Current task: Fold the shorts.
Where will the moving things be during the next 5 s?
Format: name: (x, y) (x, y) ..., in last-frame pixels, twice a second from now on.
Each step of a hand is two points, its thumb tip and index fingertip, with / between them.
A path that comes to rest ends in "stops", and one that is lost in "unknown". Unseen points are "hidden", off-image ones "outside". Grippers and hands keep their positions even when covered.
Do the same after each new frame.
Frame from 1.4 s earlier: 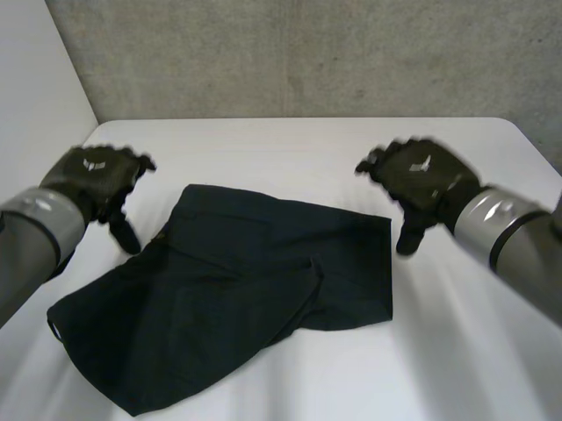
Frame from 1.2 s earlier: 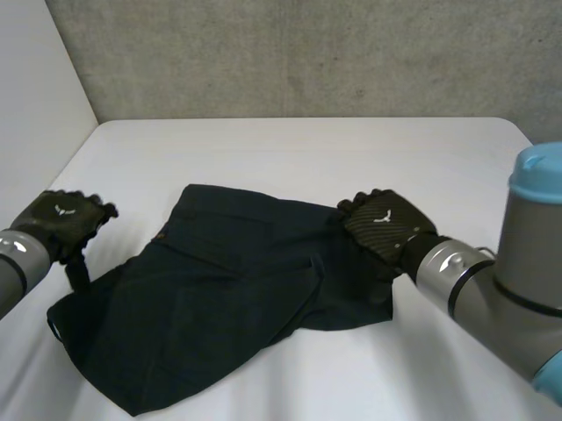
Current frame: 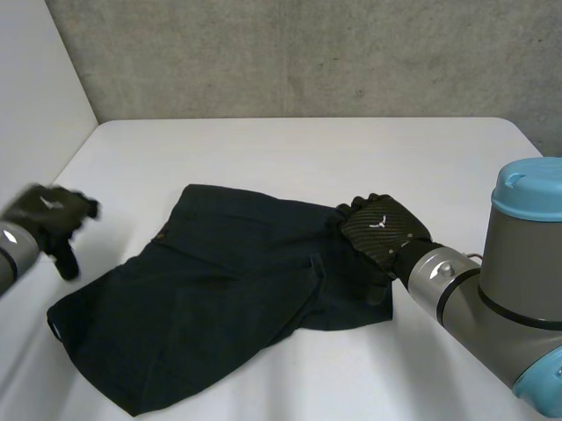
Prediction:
dark shorts: (215, 289) (215, 289) (218, 283) (200, 262) (235, 276) (244, 276) (240, 272) (227, 138) (241, 184) (278, 231) (286, 241)
left robot hand: (70, 275)/(95, 213) (89, 299)/(119, 245) (90, 289)/(115, 243) (186, 226)/(208, 178) (355, 285)/(393, 216) (187, 285)/(202, 210) (164, 280)/(179, 234) outside (95, 60)/(110, 31) (169, 105)/(177, 37) (226, 280)/(243, 189)
right robot hand: (374, 300)/(330, 223) (373, 303)/(330, 227) (373, 304)/(335, 225) (397, 280)/(366, 200) (446, 234)/(422, 157) (392, 310)/(343, 235) (367, 275)/(336, 225) (427, 89)/(411, 48) (436, 92)/(415, 49) (399, 129)/(385, 62) (416, 256)/(380, 187)

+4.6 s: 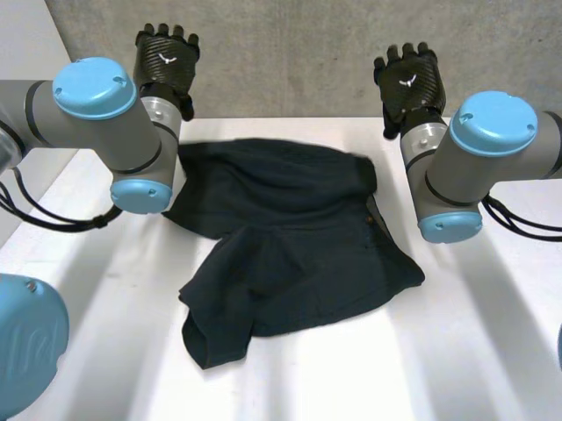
dark shorts: (286, 238) (286, 242) (285, 244) (292, 238) (296, 261) (301, 271) (305, 235) (306, 239) (305, 238) (313, 238) (321, 244)
left robot hand: (188, 117)/(194, 39) (235, 321)/(255, 226) (217, 344)/(229, 290) (190, 332)/(204, 275) (155, 308)/(175, 248) (178, 251)/(193, 214) (205, 184)/(218, 149) (205, 195)/(221, 134) (184, 245)/(201, 181) (164, 234)/(183, 157) (154, 210)/(169, 119)
right robot hand: (390, 135)/(378, 63) (422, 287)/(380, 218) (416, 284)/(389, 240) (432, 276)/(406, 235) (459, 281)/(423, 237) (435, 272)/(405, 236) (412, 192)/(395, 159) (422, 203)/(407, 132) (417, 290)/(397, 234) (412, 256)/(394, 218) (365, 212)/(339, 169)

